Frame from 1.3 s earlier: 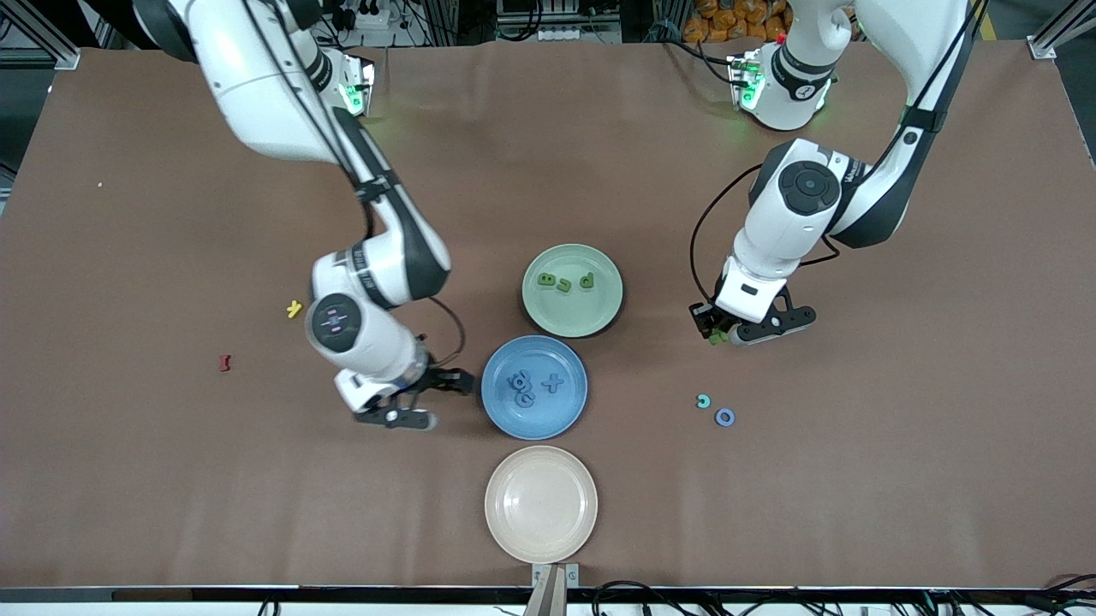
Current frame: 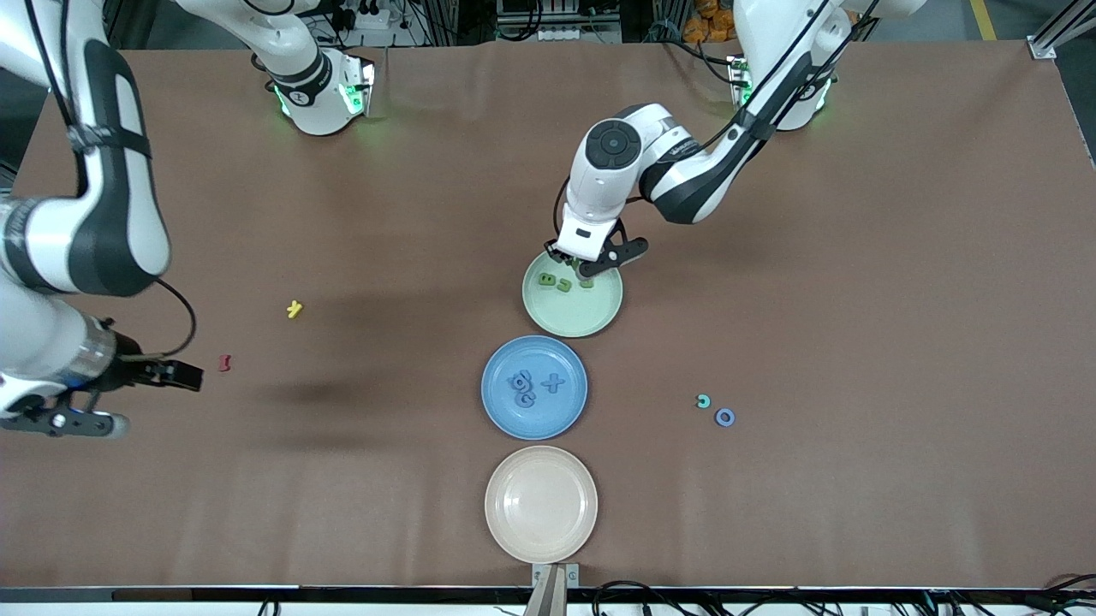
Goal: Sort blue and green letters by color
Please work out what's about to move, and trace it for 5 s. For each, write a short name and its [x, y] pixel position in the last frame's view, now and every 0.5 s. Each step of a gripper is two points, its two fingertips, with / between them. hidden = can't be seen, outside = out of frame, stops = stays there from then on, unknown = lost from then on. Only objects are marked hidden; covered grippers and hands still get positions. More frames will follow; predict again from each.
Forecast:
robot's left gripper: [567, 262]/[581, 255] [548, 254]/[567, 246] [546, 280]/[585, 262] [630, 355]/[668, 330] [690, 356]/[736, 338] [741, 341]/[792, 328] [764, 289]/[817, 282] [771, 267]/[825, 262] [820, 269]/[880, 263] [842, 229]/[910, 228] [872, 201]/[948, 203]
robot's right gripper: [138, 380]/[197, 385] [81, 326]/[148, 331] [27, 263]/[102, 270] [5, 245]/[79, 255] [16, 245]/[82, 256] [27, 243]/[93, 253] stops

